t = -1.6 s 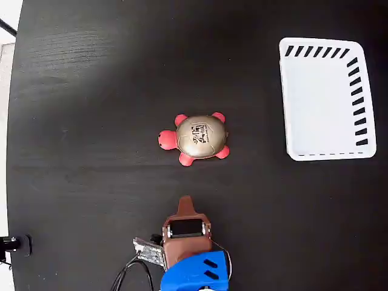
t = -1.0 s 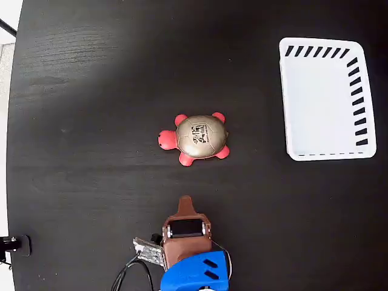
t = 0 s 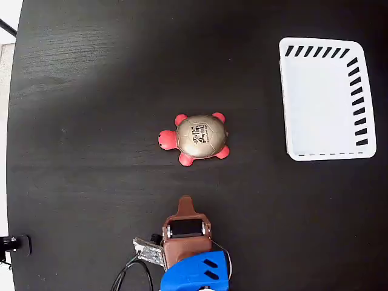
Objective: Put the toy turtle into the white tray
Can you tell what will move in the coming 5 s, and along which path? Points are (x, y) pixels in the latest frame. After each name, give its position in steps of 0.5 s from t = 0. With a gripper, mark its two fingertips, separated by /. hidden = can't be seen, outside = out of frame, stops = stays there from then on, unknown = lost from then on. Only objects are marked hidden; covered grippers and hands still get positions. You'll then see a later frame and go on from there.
brown gripper on blue arm: (186, 196)/(186, 199) (186, 195)/(186, 199) (187, 190)/(187, 194) (189, 178)/(189, 182) (192, 165)/(192, 170) (192, 142)/(194, 163) (193, 119)/(196, 157) (194, 101)/(198, 153) (196, 93)/(201, 155) (197, 95)/(202, 157) (198, 102)/(203, 160)

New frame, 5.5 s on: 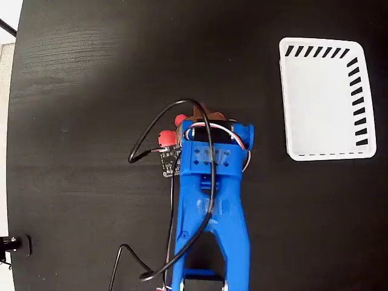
red toy turtle with gold shell: (196, 138) (196, 140) (197, 144) (201, 141) (228, 123) (284, 106) (321, 100) (327, 100) (330, 99) (334, 97) (323, 99)
brown gripper on blue arm: (199, 105)/(204, 161) (199, 115)/(203, 161) (201, 124)/(205, 164) (206, 122)/(209, 162) (236, 105)/(234, 145) (297, 90)/(284, 127) (338, 87)/(316, 119) (344, 89)/(320, 118) (348, 87)/(322, 118) (355, 83)/(325, 116) (358, 80)/(326, 116)

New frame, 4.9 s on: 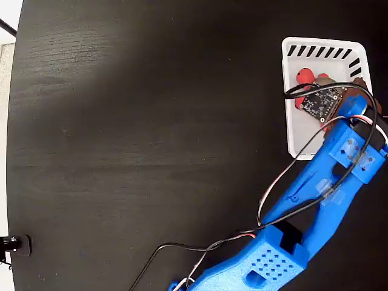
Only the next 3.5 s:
brown gripper on blue arm: (359, 79)/(326, 116) (348, 90)/(325, 114) (319, 80)/(316, 87) (266, 120)/(264, 126) (213, 160)/(212, 165) (178, 188)/(178, 192) (180, 192)/(180, 196) (182, 195)/(182, 199)

